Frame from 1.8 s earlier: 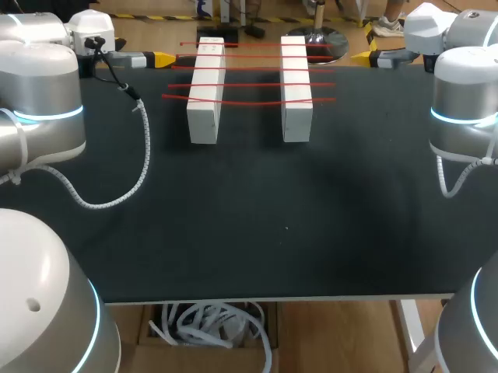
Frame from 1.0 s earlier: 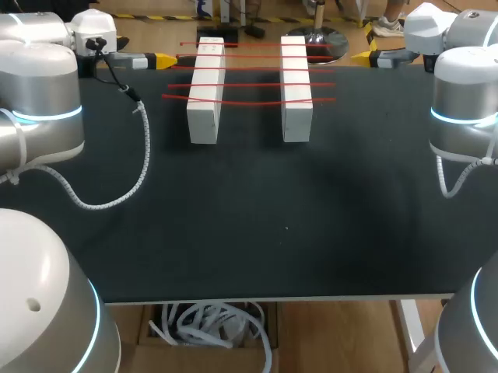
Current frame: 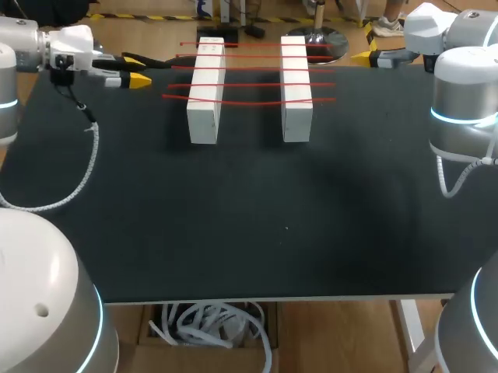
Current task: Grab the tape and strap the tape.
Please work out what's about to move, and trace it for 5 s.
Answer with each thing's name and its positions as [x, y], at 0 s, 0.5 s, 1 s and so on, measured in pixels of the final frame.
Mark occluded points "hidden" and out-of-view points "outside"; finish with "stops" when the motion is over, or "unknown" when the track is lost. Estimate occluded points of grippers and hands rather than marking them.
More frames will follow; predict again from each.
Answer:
robot's left gripper: [142, 73] [148, 81] [152, 88] [158, 93] stops

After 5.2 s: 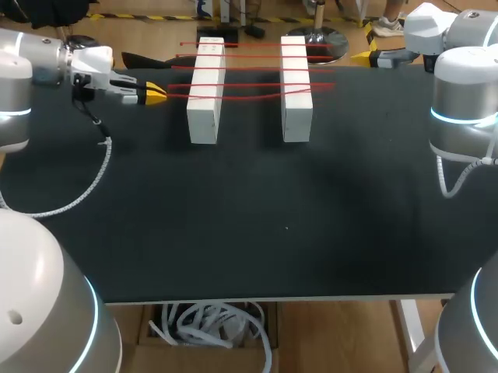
red zip tie: [248, 97] [247, 97] [244, 90] [244, 78] [252, 63] [261, 46] [262, 42] [265, 38] [279, 28] [288, 18] [294, 15]
robot's left gripper: [160, 95] [159, 90] [157, 77] [157, 62] [162, 42] [170, 32] [170, 27] [178, 29] [193, 17] [198, 13] [200, 8]

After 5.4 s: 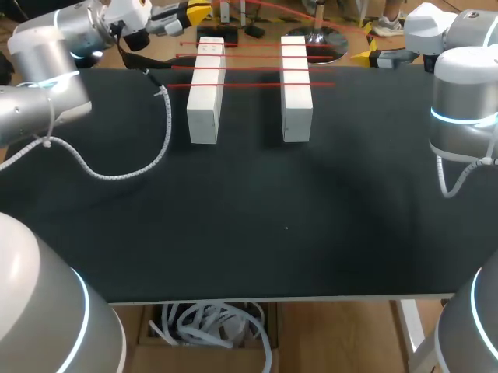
robot's right gripper: [377, 41] [377, 41] [377, 41] [377, 41] [377, 41] [377, 41] [371, 42] [382, 41] [373, 39] [373, 45] [372, 57]

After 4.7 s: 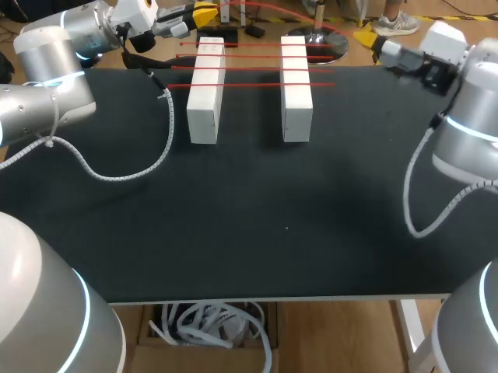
robot's right gripper: [371, 53] [380, 50] [378, 50] [379, 51] [384, 39] [383, 42] [381, 34] [374, 40] [372, 35] [377, 32] [374, 30]

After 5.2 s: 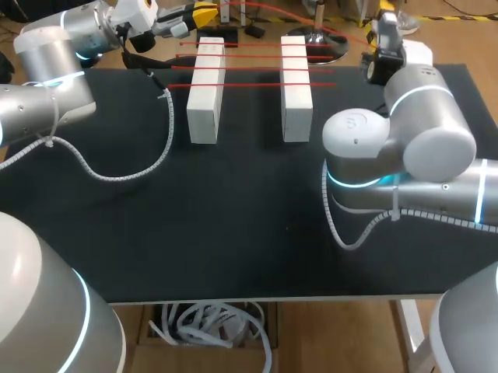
red zip tie: [303, 18] [303, 17] [304, 17] [304, 16] [305, 16] [305, 15] [306, 15] [307, 14] [306, 31] [305, 45] [307, 49]
robot's left gripper: [212, 10] [212, 10] [212, 10] [212, 10] [212, 10] [212, 10] [212, 10] [212, 17] [210, 14] [218, 16] [223, 12]

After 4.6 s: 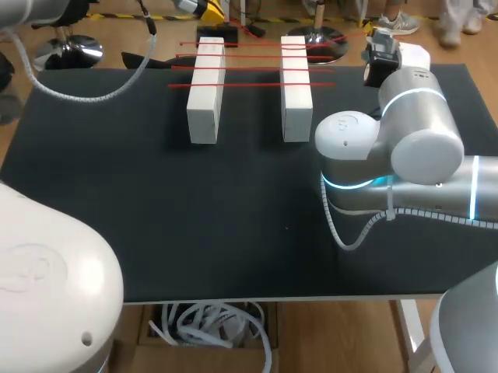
red zip tie: [305, 47] [307, 51] [310, 62] [314, 62] [317, 64] [320, 64] [321, 64] stops
robot's left gripper: [220, 14] [223, 12] [241, 17] [249, 12] [260, 11] [267, 10] stops

